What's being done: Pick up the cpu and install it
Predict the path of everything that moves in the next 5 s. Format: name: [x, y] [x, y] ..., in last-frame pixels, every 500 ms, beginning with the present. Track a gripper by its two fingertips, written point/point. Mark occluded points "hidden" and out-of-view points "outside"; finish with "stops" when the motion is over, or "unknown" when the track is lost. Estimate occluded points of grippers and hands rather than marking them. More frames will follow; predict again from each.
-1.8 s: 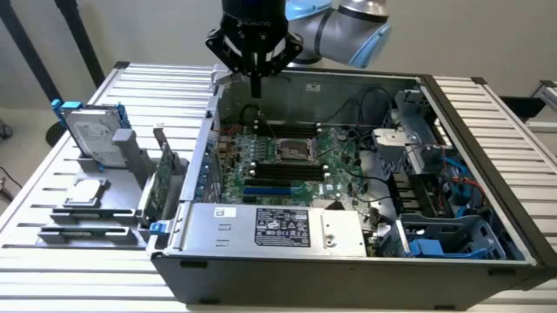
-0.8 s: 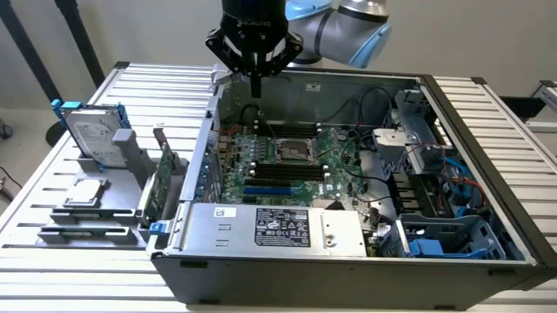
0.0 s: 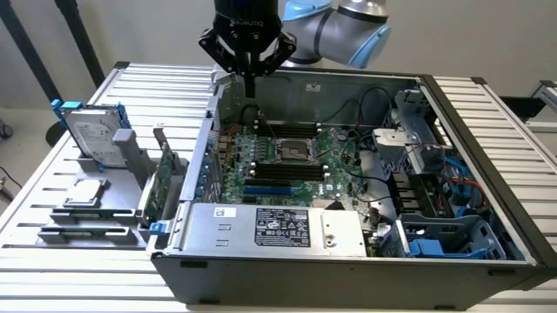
gripper: [253, 94]/[252, 94] [238, 94]/[237, 94] [223, 94]/[223, 94] [208, 93]/[207, 93] [193, 93]/[193, 93] [178, 93]/[178, 93] [163, 93]/[163, 93] [148, 93]/[148, 93] [134, 95]/[133, 95] [120, 97]/[119, 97] [106, 99]/[106, 99]

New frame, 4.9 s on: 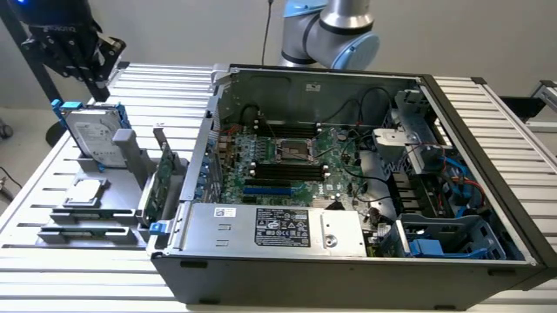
gripper: [109, 99]/[108, 99] [95, 101]/[95, 101] [82, 105]/[82, 104] [69, 108]/[69, 108] [57, 111]/[56, 111] [56, 111]/[55, 111] [56, 111]/[55, 111] [56, 111]/[55, 111] [60, 111]/[52, 111] [68, 113]/[45, 112] [74, 118]/[41, 116]

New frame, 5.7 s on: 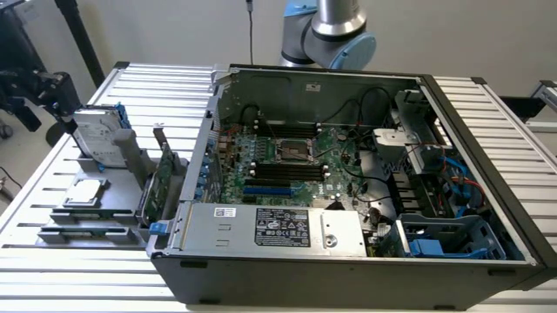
gripper: [74, 129]/[40, 127] [73, 138]/[39, 136] [74, 144]/[41, 142] [77, 148]/[43, 146] [79, 152]/[46, 150] [81, 155]/[48, 155] [84, 159]/[50, 159] [87, 162]/[54, 163] [89, 166]/[57, 166] [91, 169]/[59, 170] [94, 173]/[61, 173]

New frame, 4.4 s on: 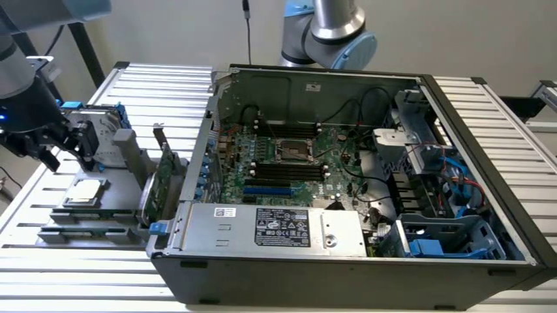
gripper: [91, 168]/[59, 169] [93, 172]/[61, 173] [95, 176]/[63, 176] [96, 180]/[65, 181] [98, 184]/[67, 185] [99, 187]/[68, 188] [100, 188]/[69, 189] [100, 190]/[70, 189] stops

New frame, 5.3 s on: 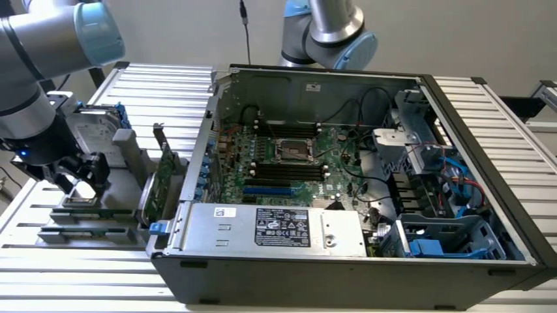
square silver CPU: [84, 192] [85, 192] [85, 192] [86, 192] [86, 192] [86, 192] [85, 190] [81, 183] [76, 176] [69, 168] [64, 160]
gripper: [102, 194]/[72, 193] [102, 194]/[72, 193] [102, 194]/[73, 193] [100, 195]/[75, 194] [101, 195]/[76, 194] [100, 195]/[76, 194] [100, 194]/[76, 193] [97, 189]/[72, 188] [92, 182]/[67, 181] [87, 173]/[60, 172] [82, 165]/[55, 164]

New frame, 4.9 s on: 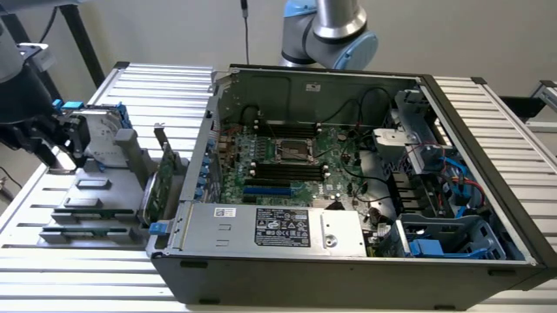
square silver CPU: [64, 162] [61, 152] [61, 143] [67, 132] [73, 121] [82, 112] [94, 106] [108, 102] [125, 102] [142, 102] [158, 102]
gripper: [83, 166]/[56, 165] [79, 157]/[51, 156] [79, 147]/[50, 146] [83, 137]/[53, 136] [91, 125]/[60, 124] [100, 114]/[68, 113] [112, 107]/[79, 105] [127, 103]/[93, 101] [143, 102]/[109, 101] [159, 103]/[126, 101] [176, 103]/[143, 101]

